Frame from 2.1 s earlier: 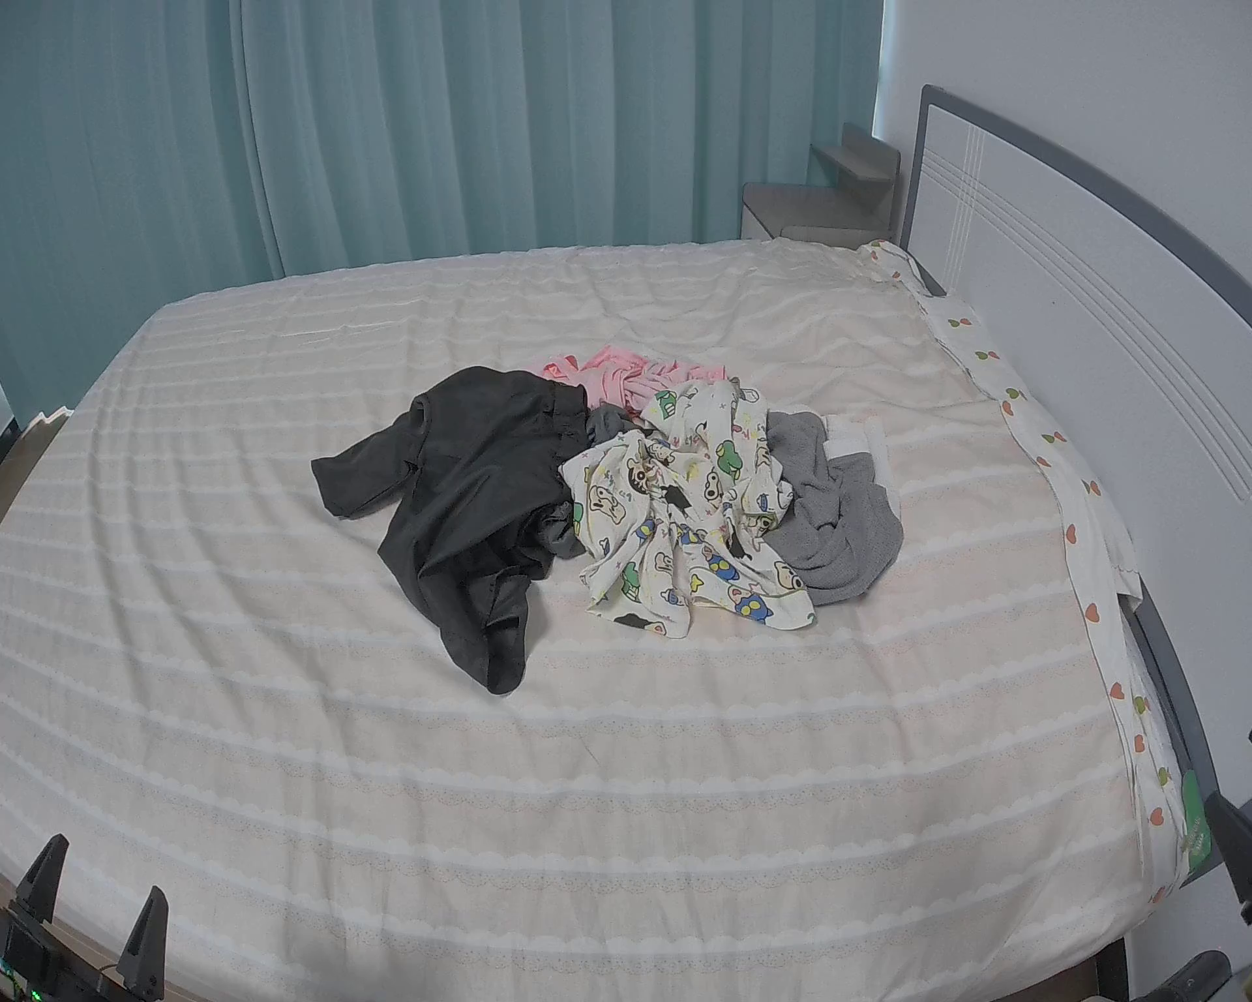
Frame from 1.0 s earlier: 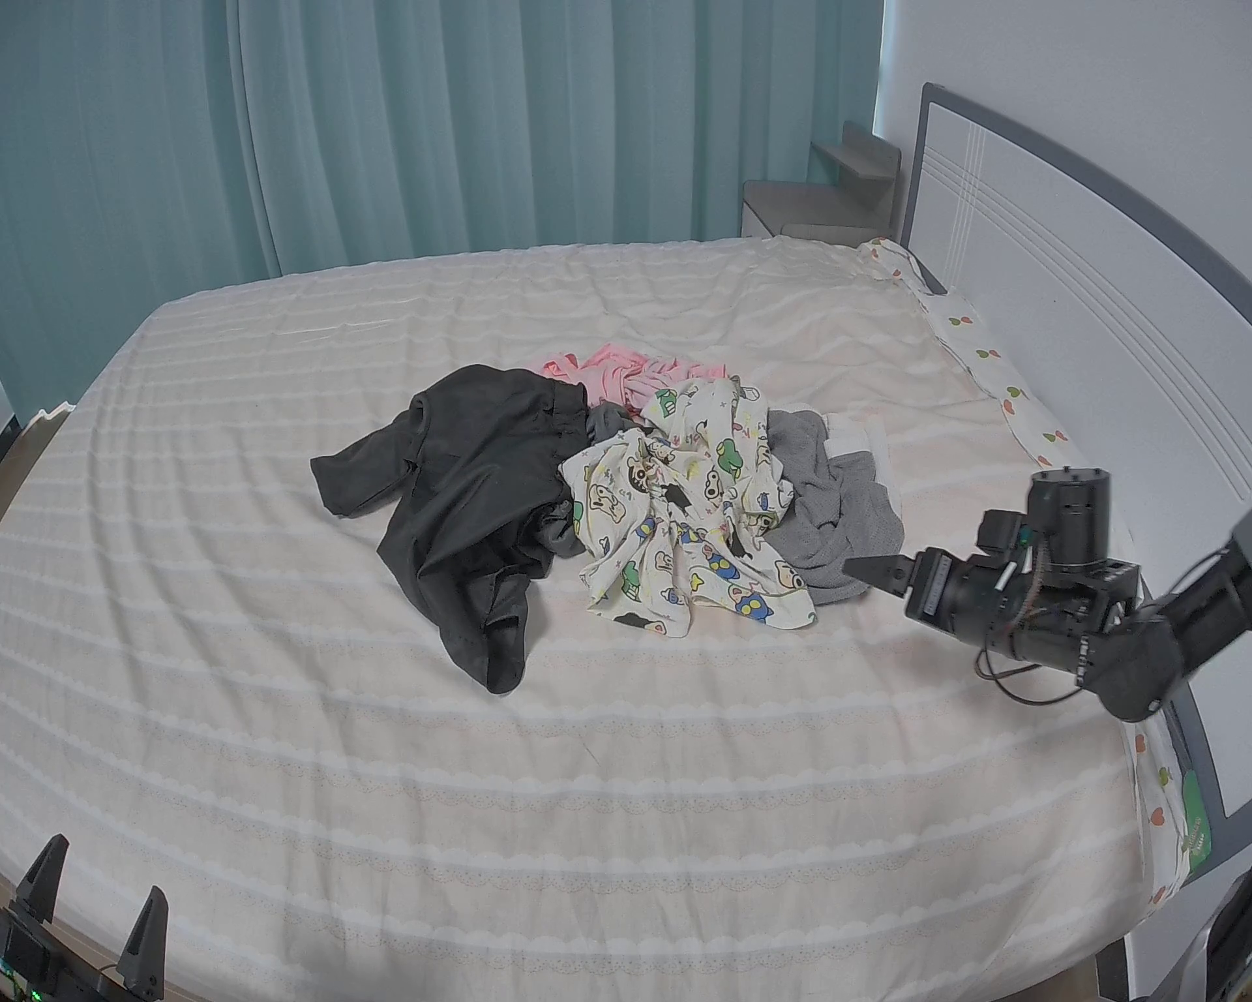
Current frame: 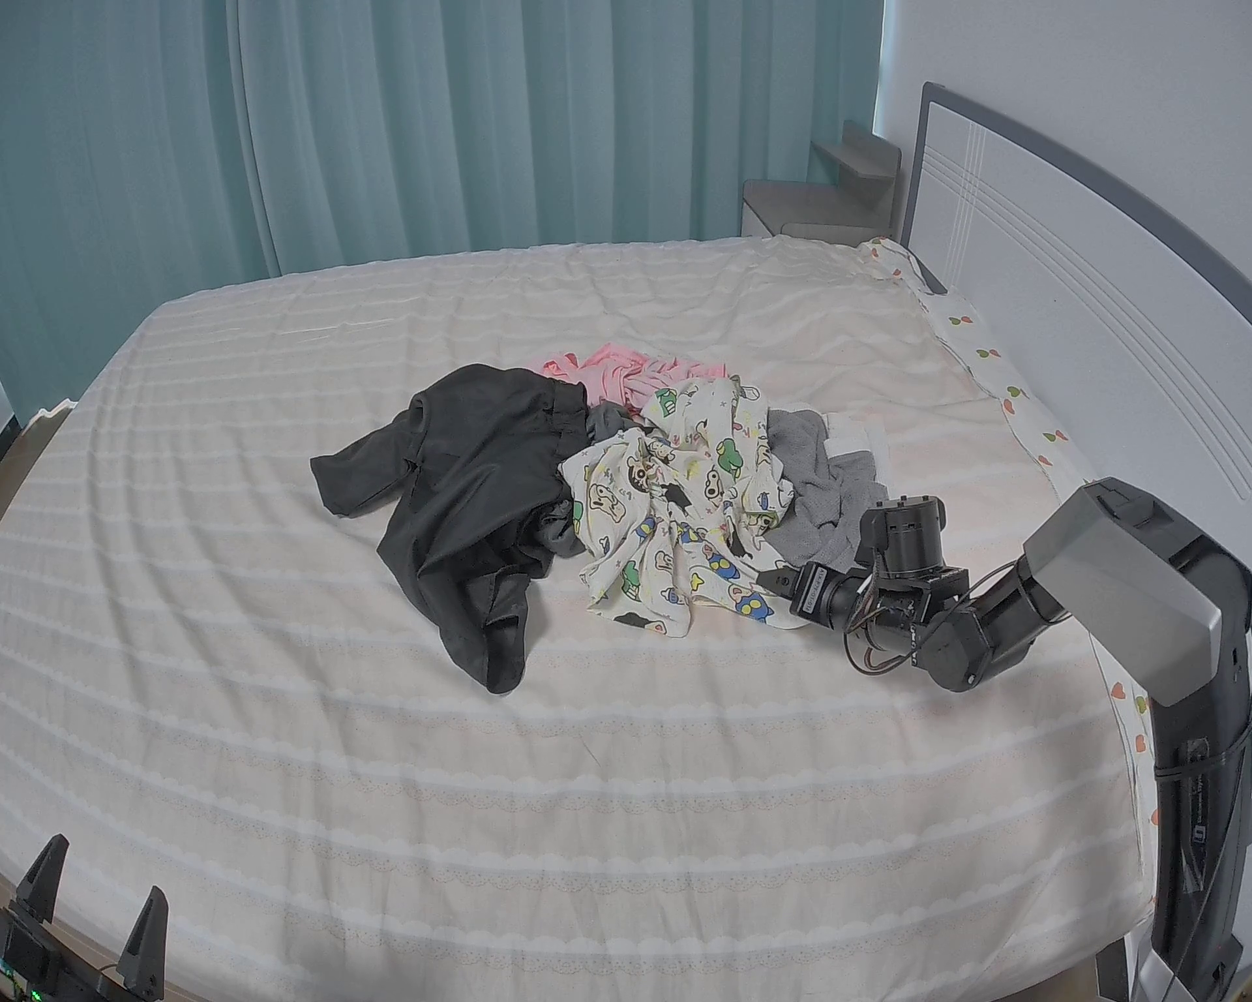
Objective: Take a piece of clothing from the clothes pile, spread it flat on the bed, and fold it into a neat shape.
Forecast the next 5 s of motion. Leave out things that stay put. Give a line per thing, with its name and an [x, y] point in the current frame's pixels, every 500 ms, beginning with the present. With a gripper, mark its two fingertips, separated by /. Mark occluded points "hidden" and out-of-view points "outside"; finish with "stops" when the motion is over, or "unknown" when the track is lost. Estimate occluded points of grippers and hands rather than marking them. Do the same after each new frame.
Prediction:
white cartoon-print shirt: [685, 513] [683, 511] [684, 511] [698, 521] [721, 535] [774, 535] [817, 534] [841, 538] [800, 522] stops
robot's left gripper: [63, 844]/[151, 894] [63, 844]/[151, 894] [63, 844]/[151, 894] [63, 844]/[151, 894] [63, 844]/[151, 894] [63, 844]/[153, 895] [5, 777]/[78, 853] [191, 751]/[256, 888] [414, 727]/[494, 842] [533, 668]/[650, 716] [589, 595]/[711, 613]
robot's right gripper: [761, 570]/[829, 599] [737, 559]/[804, 588] [762, 569]/[766, 571] [773, 608]/[776, 611] [811, 621]/[815, 623] [934, 498]/[936, 501] [1041, 187]/[1040, 196] [955, 16]/[955, 27] [821, 7]/[823, 19] [803, 25]/[805, 36] [813, 25]/[816, 36]

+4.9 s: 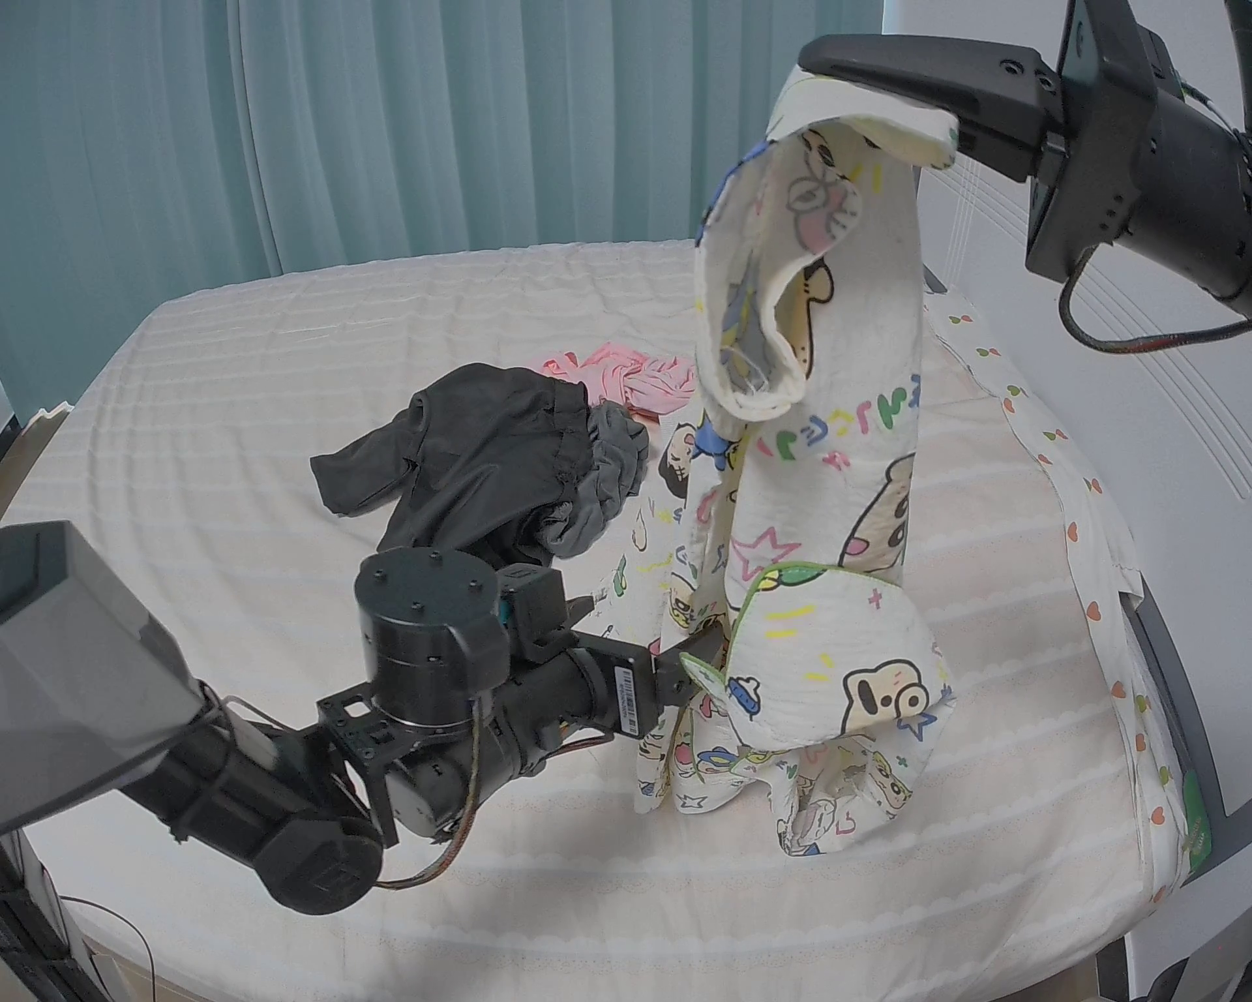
white cartoon-print shirt: [788, 523] [808, 524] [827, 523] [849, 518] [856, 522] [867, 557] [777, 505] [702, 380] [689, 432] [682, 461] [668, 458]
robot's left gripper: [584, 597]/[707, 619] [635, 606]/[754, 626] [618, 645]/[731, 664] [624, 668]/[733, 682] [677, 697]/[681, 697] [574, 637]/[578, 638] [384, 388]/[389, 386] [218, 141]/[223, 136] [214, 283]/[219, 280] [200, 332]/[204, 329] [179, 332]/[184, 329]
robot's right gripper: [810, 21]/[812, 32] [837, 28]/[839, 39] [882, 28]/[883, 39] [922, 4]/[923, 15] outside/[929, 11] [1005, 70]/[1005, 80] [1110, 184]/[1110, 191] [1182, 58]/[1182, 64] [1187, 97]/[1186, 103] [1197, 97]/[1196, 103] [1198, 97]/[1196, 103]

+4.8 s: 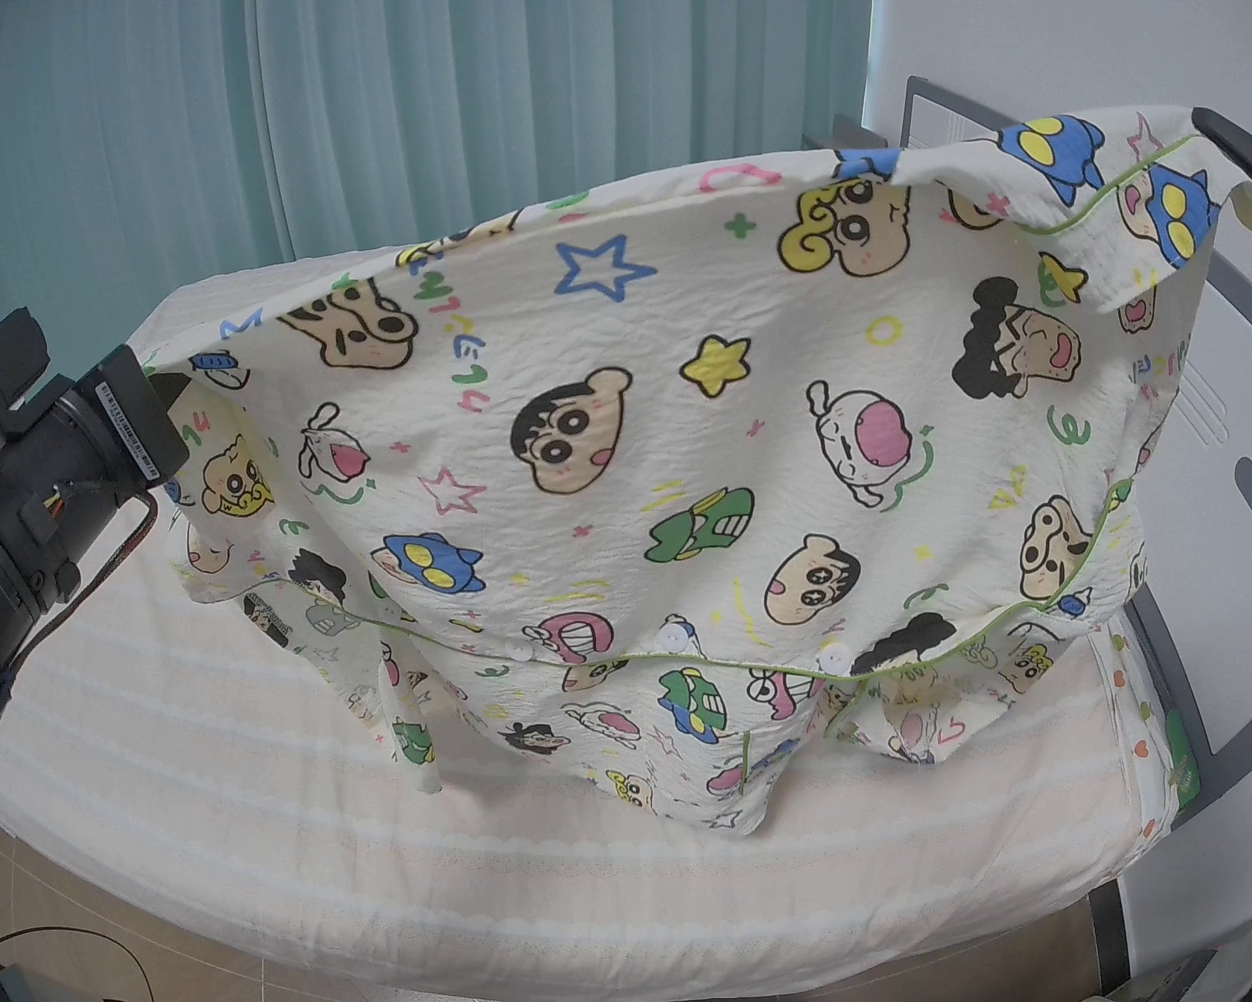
white cartoon-print shirt: [671, 460] [664, 455] [657, 450] [650, 457] [643, 459] [636, 462] [631, 466] [630, 480] [649, 485] [660, 465] [661, 546]
robot's left gripper: [185, 333]/[190, 330] [174, 330]/[178, 327] [168, 329]/[172, 326] [160, 321]/[164, 318] [157, 318]/[161, 315] [156, 321]/[160, 318] [153, 320]/[157, 317] [153, 326]/[157, 323] [141, 356]/[145, 353] [115, 361]/[118, 358] [133, 389]/[137, 387]
robot's right gripper: [1197, 98]/[1196, 104] [1197, 101]/[1195, 107] [1196, 100]/[1195, 107] [1193, 91]/[1191, 97] [1189, 89]/[1187, 95] [1177, 94]/[1176, 101] [1172, 100]/[1170, 106] [1173, 116]/[1171, 123] [1233, 136]/[1230, 142] outside [1244, 132]/[1241, 138]

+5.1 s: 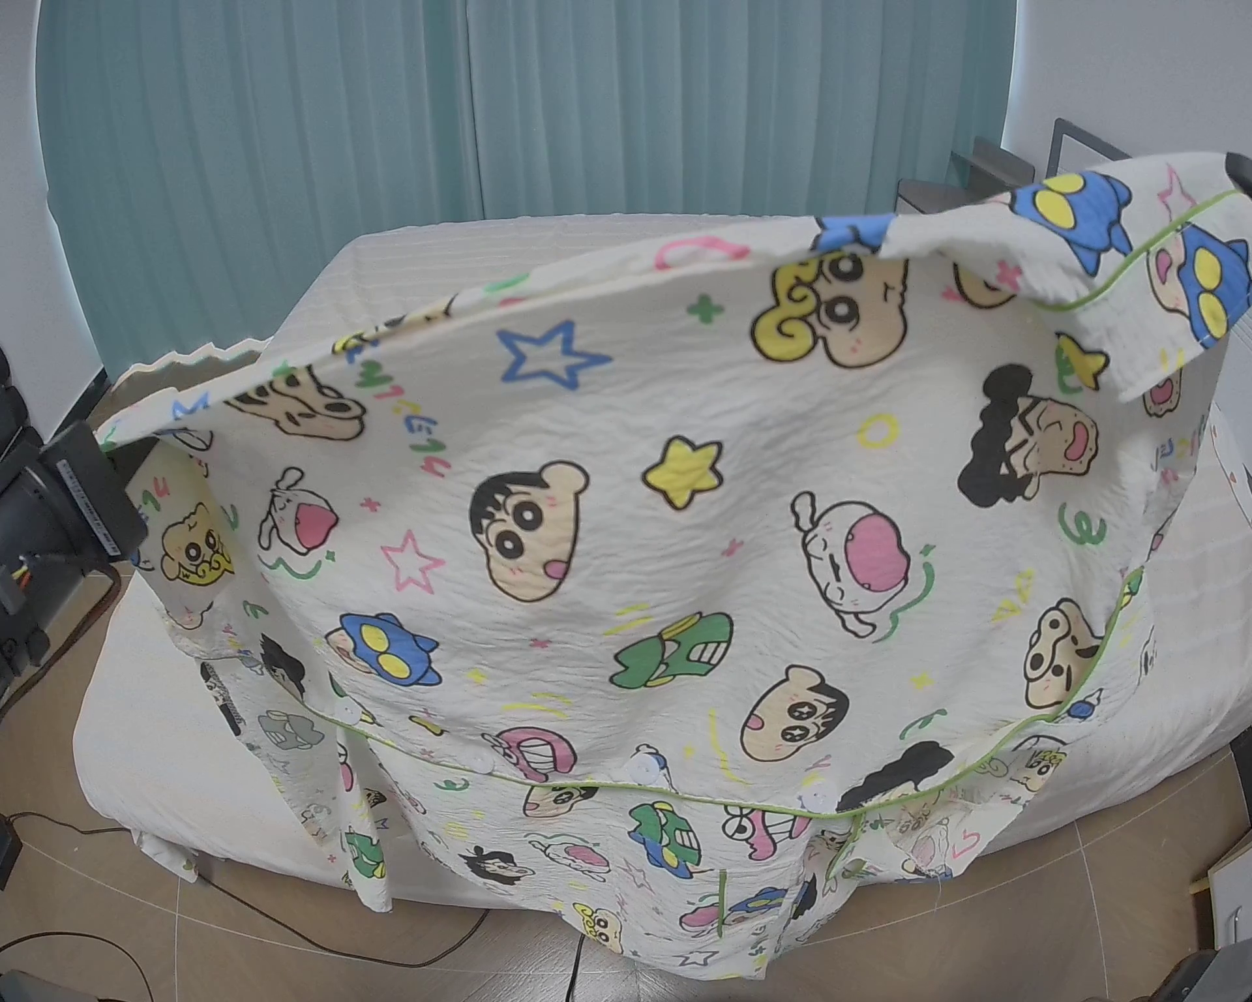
white cartoon-print shirt: [661, 568] [700, 607] [682, 649] [669, 695] [655, 731] [645, 745] stops
robot's left gripper: [151, 400]/[155, 398] [247, 436]/[251, 435] [326, 453]/[331, 452] [396, 485]/[400, 484] [441, 530]/[445, 528] [443, 531]/[446, 529] [377, 547]/[446, 506] [284, 523]/[346, 475] [285, 563]/[346, 503] [253, 670]/[293, 584] [238, 670]/[271, 580]
robot's right gripper: [1229, 143]/[1226, 149] [1133, 229]/[1132, 235] [1035, 257]/[1036, 261] [944, 334]/[946, 338] [876, 417]/[880, 420] [836, 449]/[840, 452] [806, 442]/[858, 488] [851, 441]/[896, 498] [825, 465]/[871, 528] [762, 530]/[814, 595] [754, 561]/[810, 624]

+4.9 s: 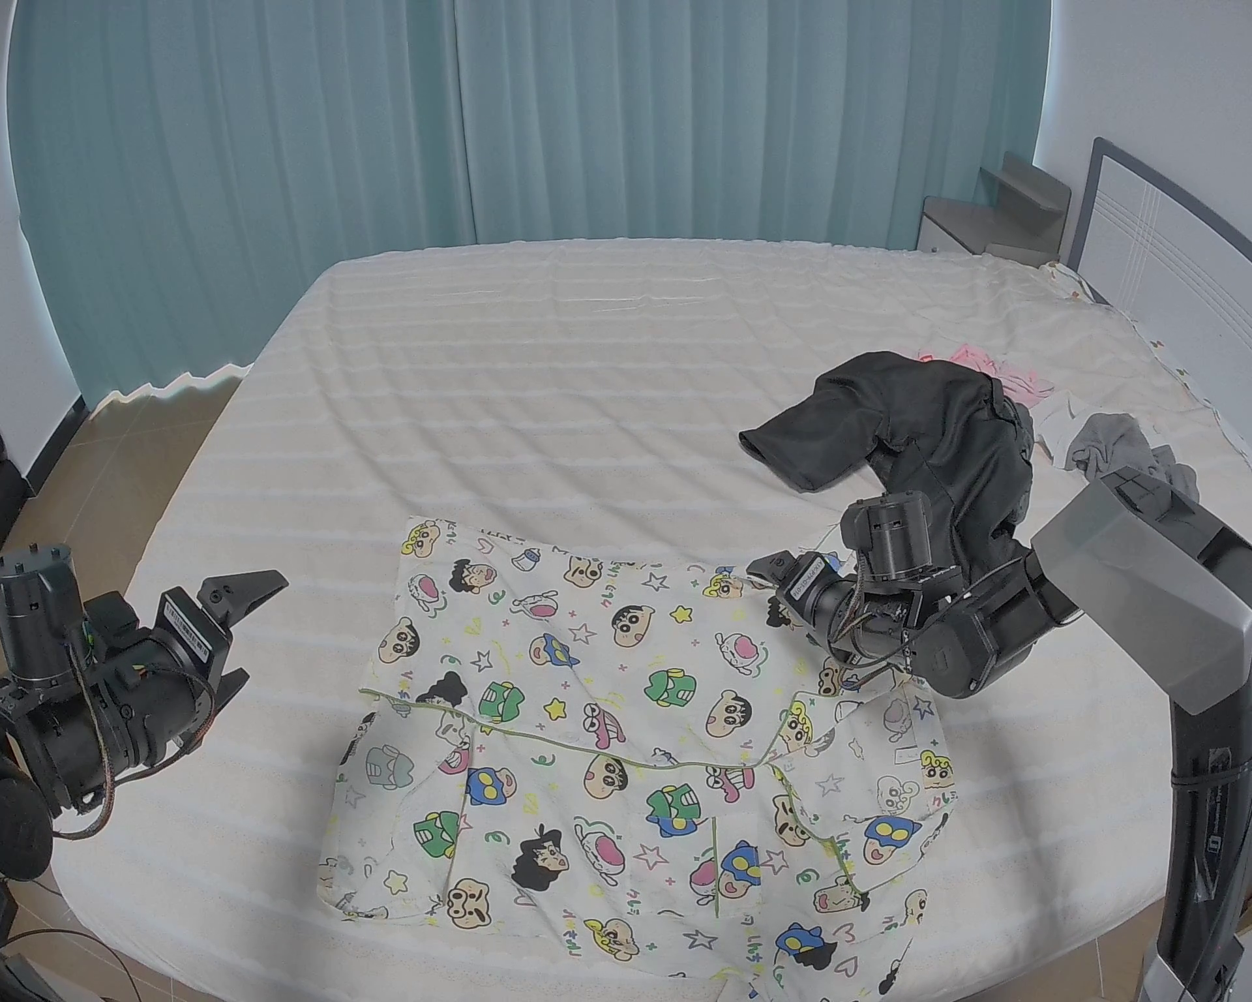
white cartoon-print shirt: [638, 748] [638, 748] [639, 769] [640, 775] stops
robot's left gripper: [239, 671]/[272, 580] [240, 666]/[270, 576] [242, 662]/[270, 571] [249, 669]/[276, 580] [249, 670]/[275, 581] [249, 670]/[276, 581] [250, 673]/[278, 585] [270, 694]/[299, 612] [294, 721]/[322, 647] stops
robot's right gripper: [753, 560]/[809, 622] [756, 569]/[812, 631] [755, 549]/[809, 612] [763, 555]/[821, 612] [745, 477]/[798, 538] [754, 412]/[805, 471] [810, 484]/[865, 541] [926, 615]/[974, 654] [947, 776]/[983, 776] [907, 761]/[943, 767] [918, 752]/[954, 762]

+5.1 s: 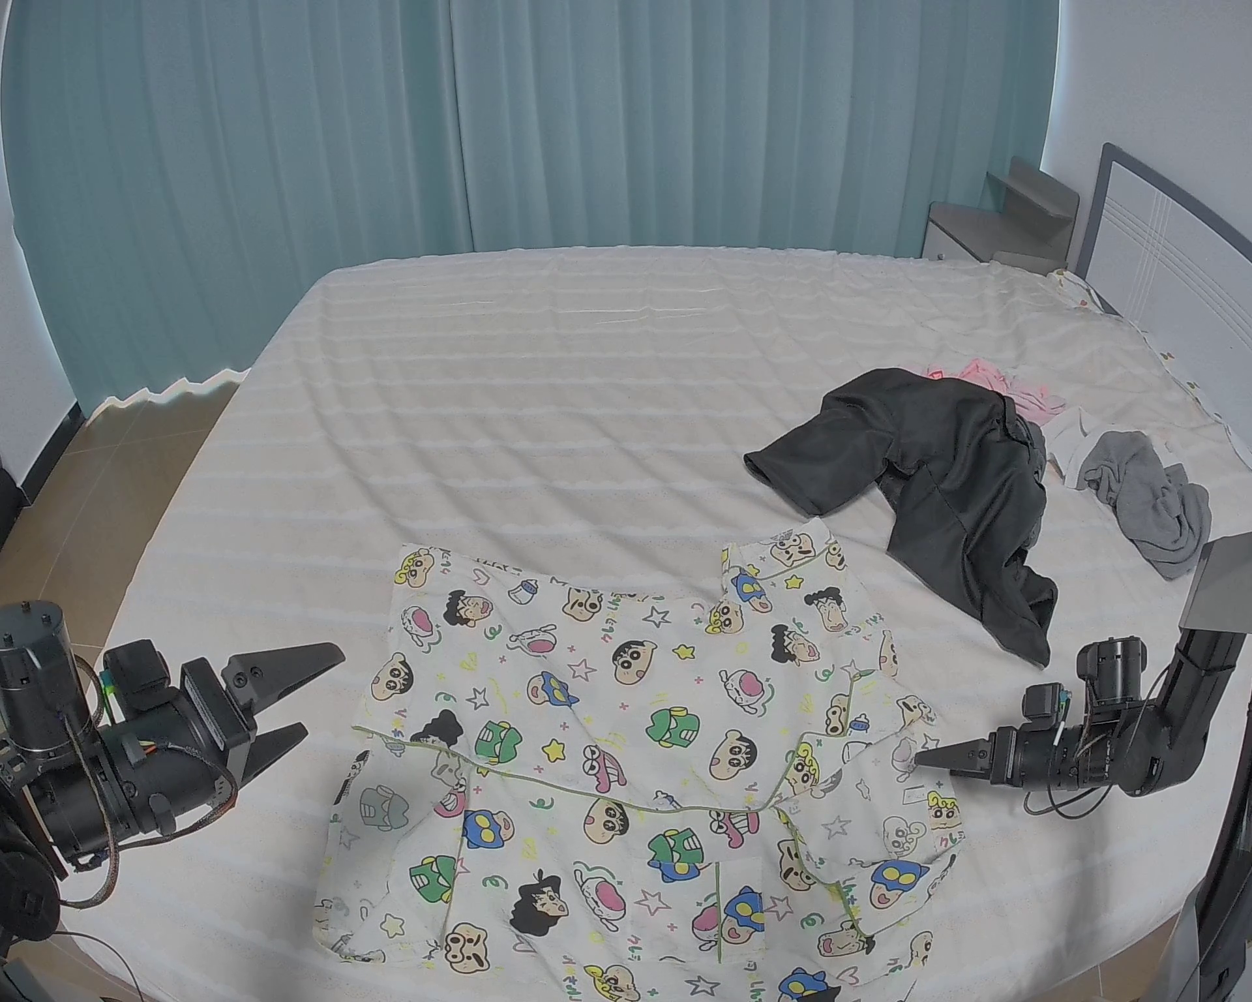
white cartoon-print shirt: [640, 781] [640, 781] [644, 779] [663, 775] [683, 772] stops
robot's left gripper: [297, 726]/[326, 652] [297, 725]/[326, 652] [296, 725]/[325, 651] [295, 724]/[325, 651] [299, 729]/[328, 655] [366, 821]/[419, 771] [382, 908]/[467, 886] [408, 904]/[500, 877] [417, 889]/[503, 859] [432, 863]/[436, 862] [384, 798]/[388, 796]
robot's right gripper: [917, 750]/[953, 760] [914, 762]/[932, 766] [947, 751]/[949, 752] [999, 718]/[1000, 719] [1019, 692]/[1020, 693] [1006, 680]/[1034, 707] stops

